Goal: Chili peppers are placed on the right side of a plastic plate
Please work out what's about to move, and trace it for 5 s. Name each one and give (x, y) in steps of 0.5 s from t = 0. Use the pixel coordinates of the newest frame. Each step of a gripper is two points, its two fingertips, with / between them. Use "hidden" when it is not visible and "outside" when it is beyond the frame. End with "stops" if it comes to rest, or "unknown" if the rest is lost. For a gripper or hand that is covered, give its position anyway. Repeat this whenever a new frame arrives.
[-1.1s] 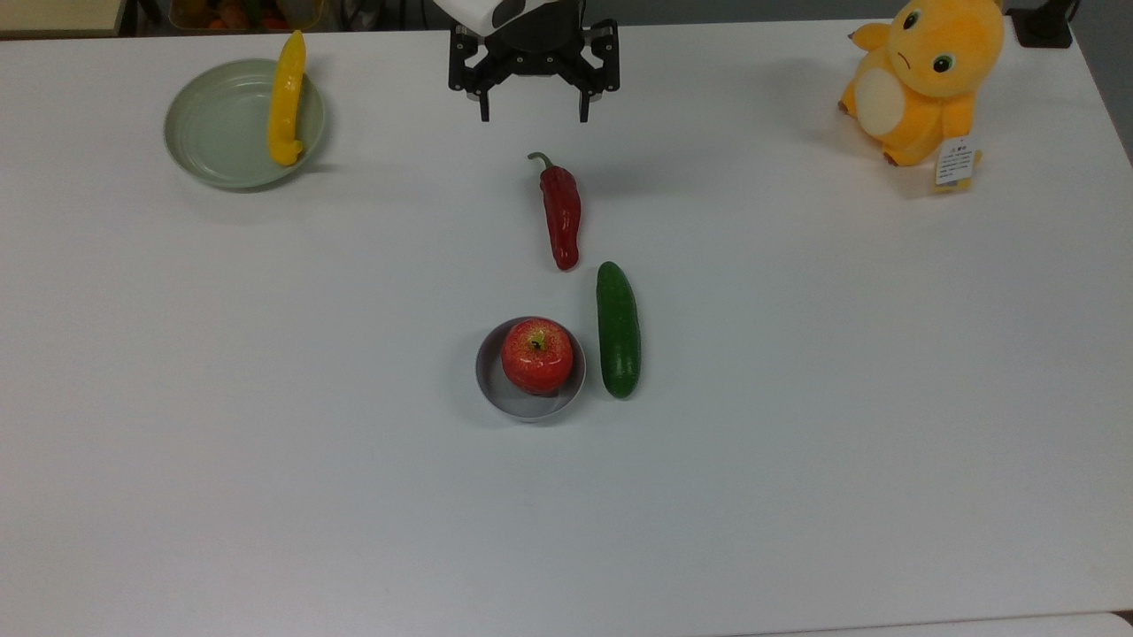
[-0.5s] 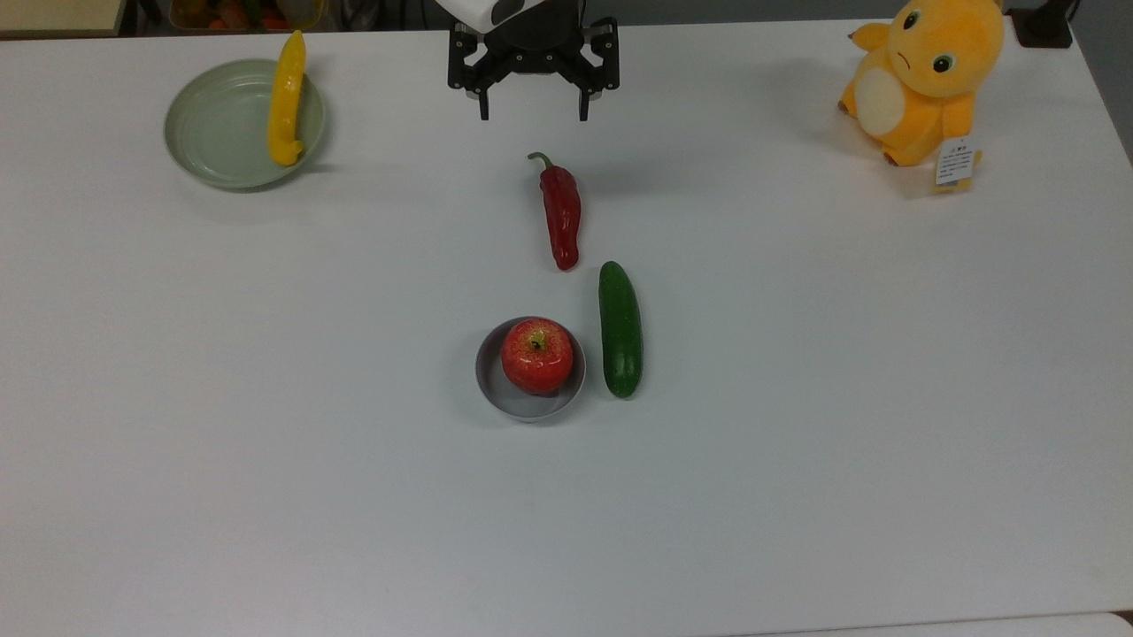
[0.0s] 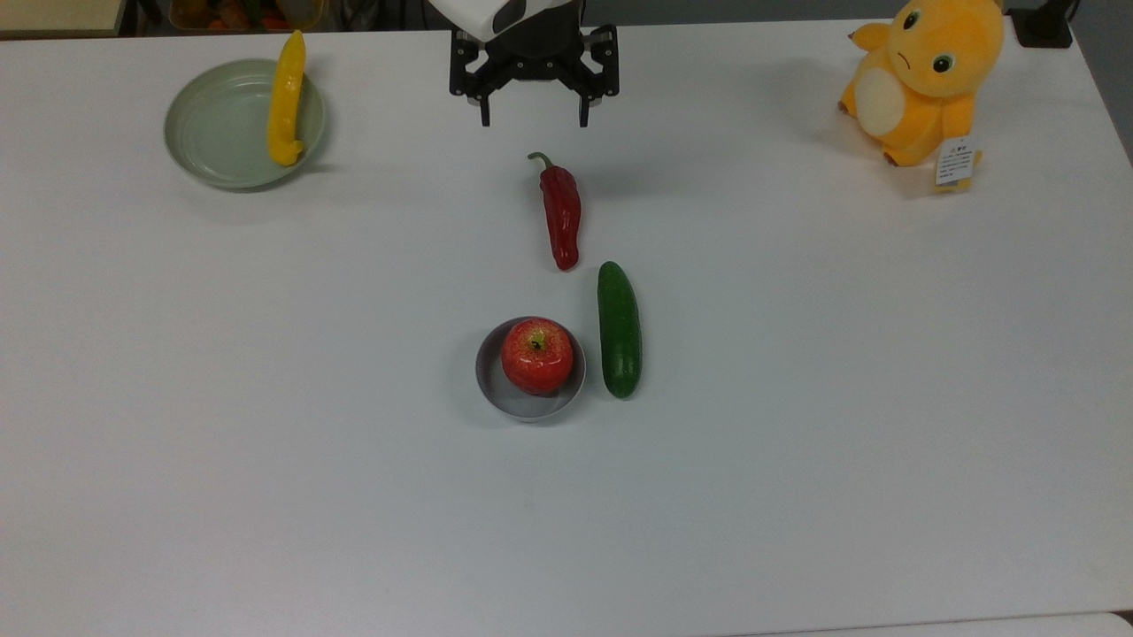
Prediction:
red chili pepper: (559, 212) (559, 212) (559, 212) (559, 212) (561, 213) (566, 216) (562, 214) (524, 211) (467, 230) (347, 220) (222, 156)
black two-finger gripper: (485, 126)/(584, 126) (504, 151)/(594, 149) (519, 178)/(602, 174) (522, 203)/(599, 199) (534, 211)/(597, 206) (548, 217)/(587, 212) (545, 216)/(583, 211) (506, 215)/(544, 215) (450, 237)/(489, 239) (332, 225)/(372, 229) (204, 154)/(245, 156)

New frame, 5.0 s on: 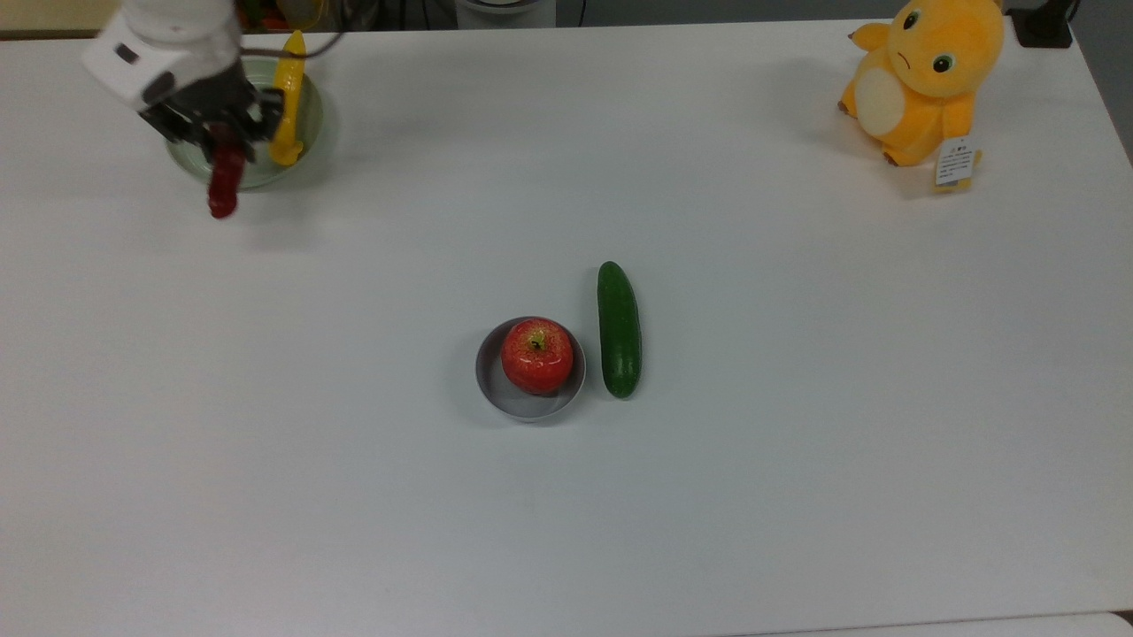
red chili pepper: (227, 159) (154, 109) (138, 102) (128, 116) (133, 121) stops
black two-finger gripper: (209, 157)/(250, 159) (137, 107)/(177, 107) (122, 102)/(161, 100) (111, 113)/(150, 113) (102, 116)/(158, 116) (87, 118)/(170, 117) (104, 130)/(192, 147) (243, 175)/(337, 196) (418, 196)/(514, 204) (513, 182)/(608, 181) (507, 153)/(602, 154)

